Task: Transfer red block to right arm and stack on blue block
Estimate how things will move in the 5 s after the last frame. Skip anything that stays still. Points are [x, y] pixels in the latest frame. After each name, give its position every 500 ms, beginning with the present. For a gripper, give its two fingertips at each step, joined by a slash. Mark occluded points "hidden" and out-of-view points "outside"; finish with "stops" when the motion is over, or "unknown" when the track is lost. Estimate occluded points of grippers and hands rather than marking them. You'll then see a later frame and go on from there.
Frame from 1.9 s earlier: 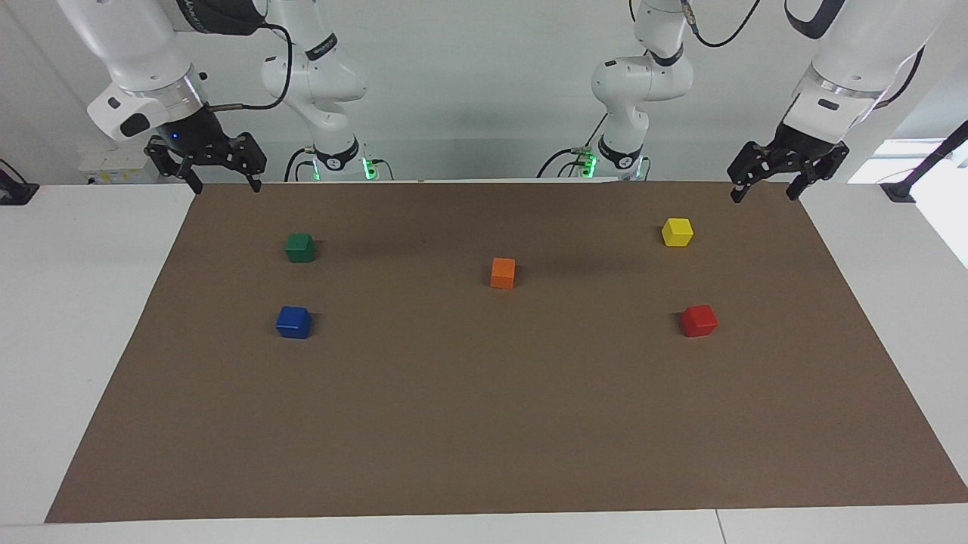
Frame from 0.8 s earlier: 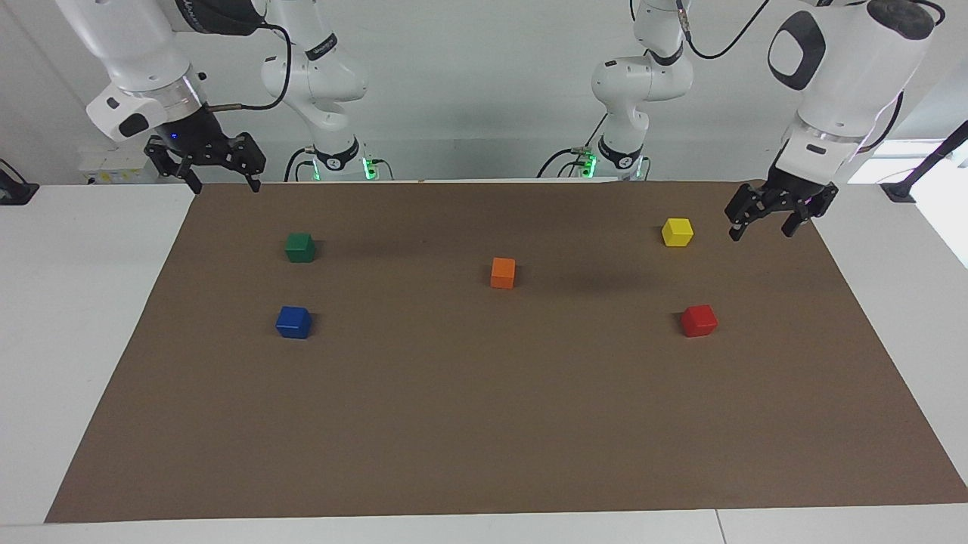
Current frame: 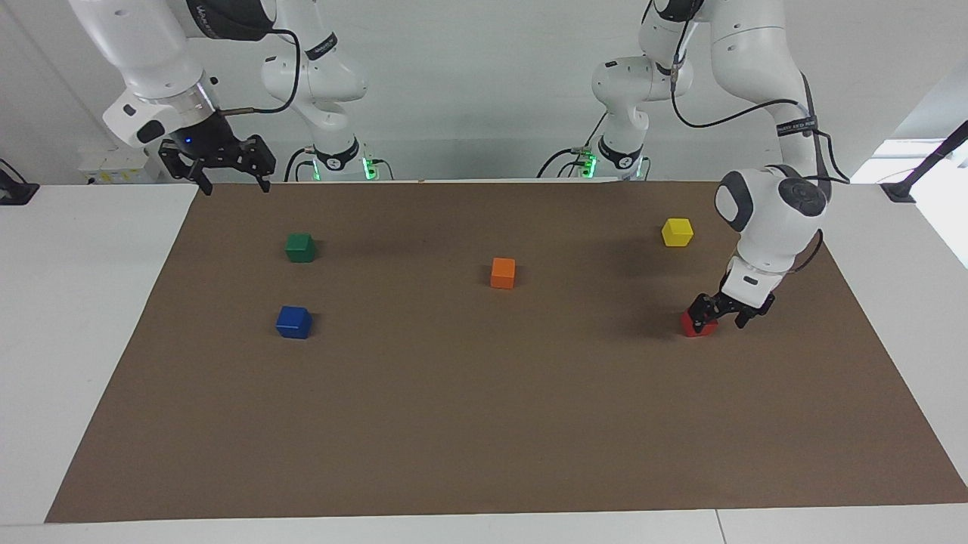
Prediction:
red block: [699, 320] [698, 319] [680, 285] [639, 231] [565, 164] [525, 142] [520, 159] [514, 157] [506, 159] [500, 160] [496, 162]
robot's left gripper: [699, 328]/[738, 323] [690, 329]/[728, 324] [688, 325]/[707, 317] [639, 240]/[652, 227] [562, 186]/[567, 166] [525, 168]/[525, 147] [522, 182]/[520, 161] [515, 181]/[513, 161] [505, 178]/[504, 160] [495, 179]/[494, 161] [496, 181]/[495, 164]
robot's right gripper: [211, 191]/[265, 188] [239, 217]/[289, 213] [242, 224]/[289, 213] [316, 262]/[352, 239] [382, 274]/[398, 240] [429, 263]/[421, 229] [466, 222]/[441, 191] [507, 190]/[472, 165] [509, 183]/[470, 157] [517, 179]/[478, 153] [514, 172]/[492, 156]

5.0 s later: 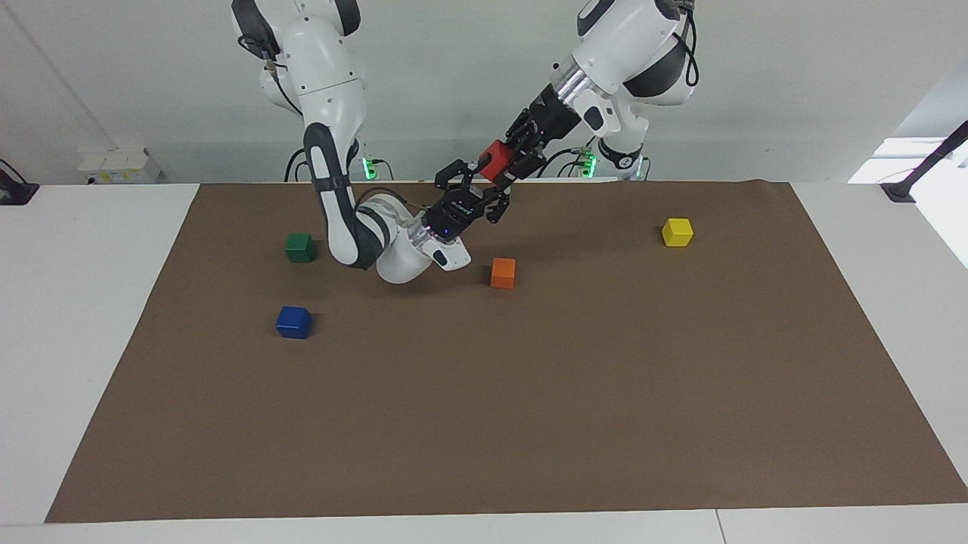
red block: [496, 162] [502, 167] [511, 188] [482, 212] [434, 240] [357, 267] [303, 281] [284, 290] [280, 300] [278, 305] [280, 308]
robot's left gripper: [496, 181]/[495, 164] [528, 190]/[520, 159] [629, 213]/[621, 186] [708, 245]/[715, 222] [746, 275]/[774, 251] [754, 250]/[795, 232] [733, 224]/[775, 206] [721, 208]/[767, 194] [726, 209]/[774, 199] [730, 213]/[779, 204] [735, 215]/[784, 206]
robot's right gripper: [514, 172]/[492, 156] [517, 176]/[495, 159] [524, 197]/[507, 177] [507, 225]/[509, 200] [429, 258]/[445, 239] [339, 282]/[365, 274] [287, 290]/[313, 288] [276, 299]/[301, 300] [267, 309]/[292, 309] stops

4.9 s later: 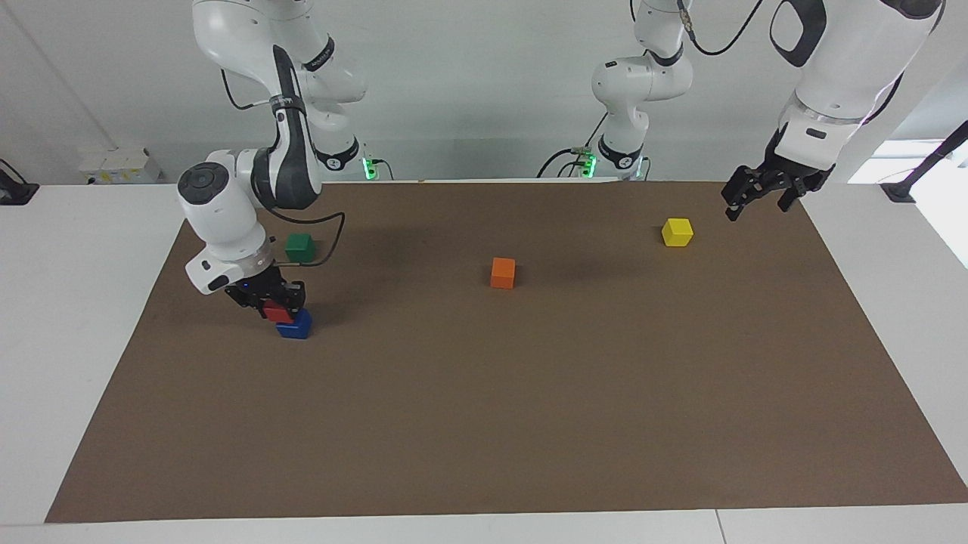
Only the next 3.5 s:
robot's right gripper: [268, 315]/[293, 316] [269, 318]/[294, 319] [261, 314]/[301, 316] [254, 306]/[298, 309] [222, 271]/[275, 268] [201, 209]/[258, 205] [194, 178]/[252, 174] [185, 176]/[243, 172]

